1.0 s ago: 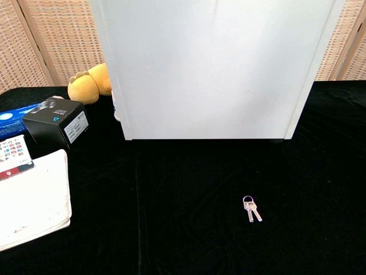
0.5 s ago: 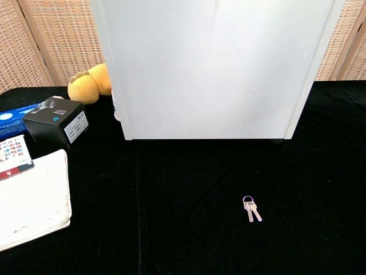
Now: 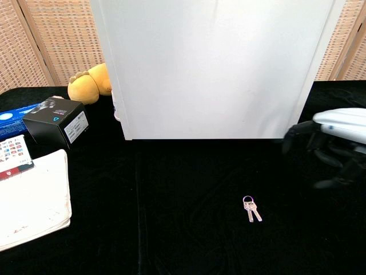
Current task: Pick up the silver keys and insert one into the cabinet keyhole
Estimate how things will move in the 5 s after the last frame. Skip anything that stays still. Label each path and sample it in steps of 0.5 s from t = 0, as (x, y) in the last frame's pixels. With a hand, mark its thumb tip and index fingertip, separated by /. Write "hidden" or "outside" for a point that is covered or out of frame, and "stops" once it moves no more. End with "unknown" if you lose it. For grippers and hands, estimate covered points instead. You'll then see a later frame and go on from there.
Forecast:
silver keys on a ring: (252, 209) (252, 209) (252, 209) (252, 209) (253, 210) (253, 211) (249, 208) (238, 196) (228, 165) (222, 93) (218, 24)
five-fingered robot hand: (315, 186)/(285, 152) (261, 186)/(250, 172) (246, 194)/(239, 186) (245, 199)/(241, 195) (248, 201)/(245, 199) (249, 202)/(247, 200) (243, 199)/(243, 196) (234, 187)/(233, 184) (225, 154)/(223, 151) (221, 79)/(219, 76) outside

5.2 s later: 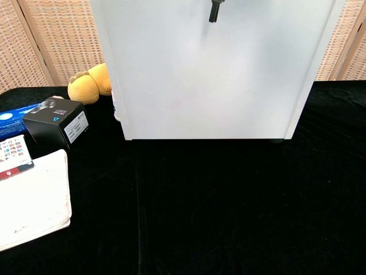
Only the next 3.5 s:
silver keys on a ring: (216, 3) (219, 1) (218, 1) (218, 8) (217, 12) stops

